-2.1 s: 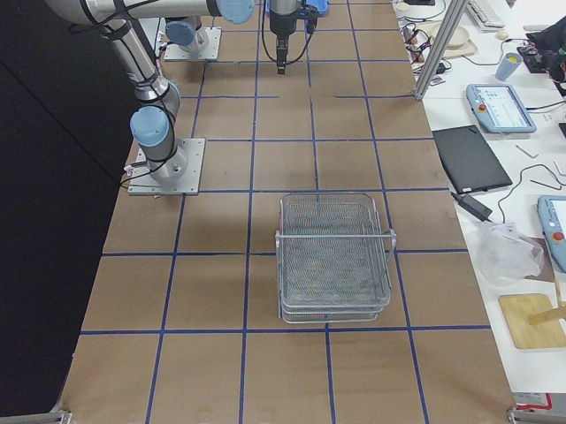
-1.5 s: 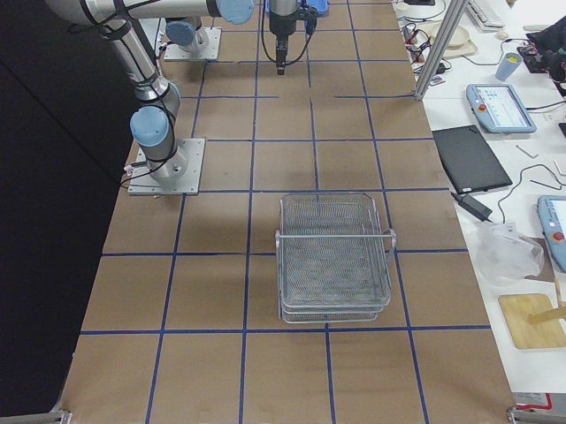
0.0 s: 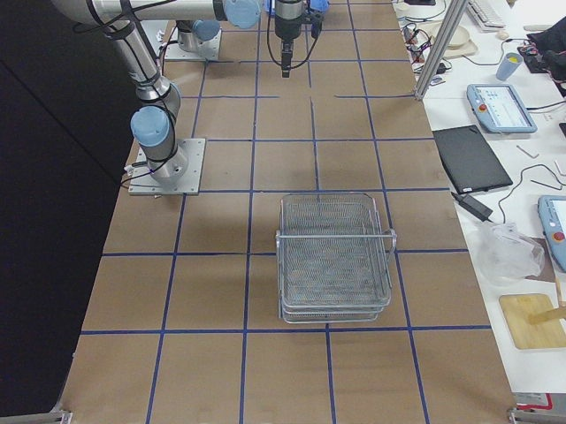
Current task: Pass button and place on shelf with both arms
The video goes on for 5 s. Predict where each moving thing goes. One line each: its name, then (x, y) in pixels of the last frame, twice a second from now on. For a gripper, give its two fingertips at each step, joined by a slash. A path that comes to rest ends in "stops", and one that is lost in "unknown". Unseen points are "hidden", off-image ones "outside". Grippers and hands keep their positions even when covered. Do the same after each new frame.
robot's left gripper: outside outside outside outside outside outside outside outside outside stops
robot's right gripper: (287, 58)/(285, 76) (291, 59)/(289, 77) (295, 53)/(289, 73) (295, 46)/(288, 66) (295, 45)/(287, 65) (298, 41)/(286, 61) (303, 41)/(285, 59) (306, 29)/(284, 44) (301, 23)/(276, 32) (307, 23)/(282, 28) (307, 25)/(281, 26)

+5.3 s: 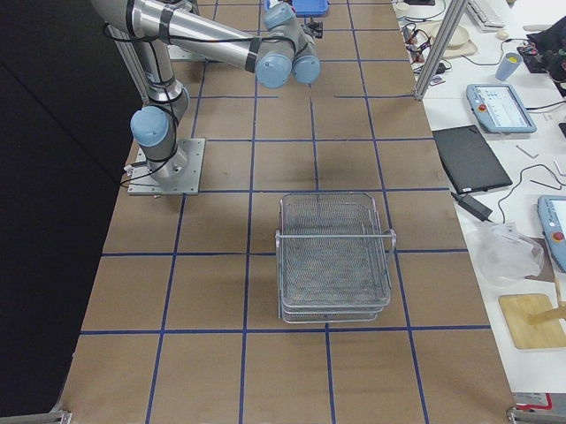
robot's right gripper: (311, 21)/(285, 21) (311, 18)/(285, 19) (308, 18)/(283, 19) (306, 18)/(281, 18) (302, 16)/(277, 16) (298, 14)/(274, 14) (297, 14)/(273, 14) (294, 13)/(276, 13) (291, 13)/(279, 13) stops

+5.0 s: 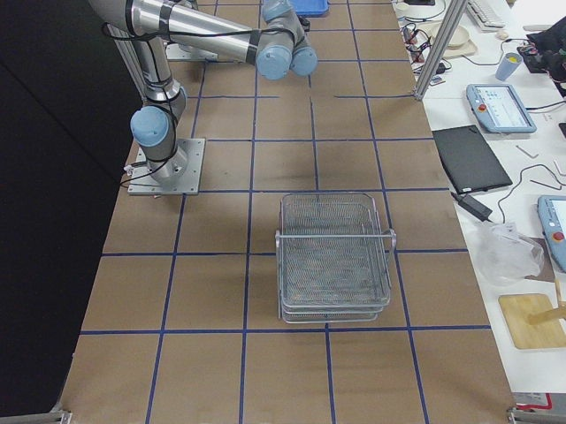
red push button: hidden hidden (306, 114) (313, 131) (327, 165) (340, 198) (336, 203) (332, 208) stops
robot's left gripper: (291, 11)/outside (300, 11)/outside (312, 1)/outside outside outside outside stops
robot's right gripper: (290, 16)/(279, 16) (288, 41)/(277, 45) (298, 81)/(292, 90) (323, 131)/(323, 141) (350, 168)/(353, 178) (342, 189)/(344, 199) (334, 194)/(336, 204) (330, 192)/(332, 209) (319, 176)/(320, 196) (315, 119)/(311, 141) (306, 70)/(302, 89)

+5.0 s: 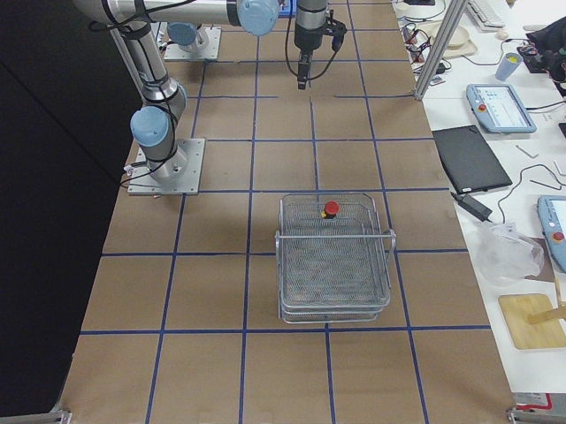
robot's right gripper: (306, 71)/(302, 90) (289, 53)/(286, 71) (281, 46)/(280, 63) (282, 46)/(281, 63) (277, 50)/(274, 68) stops

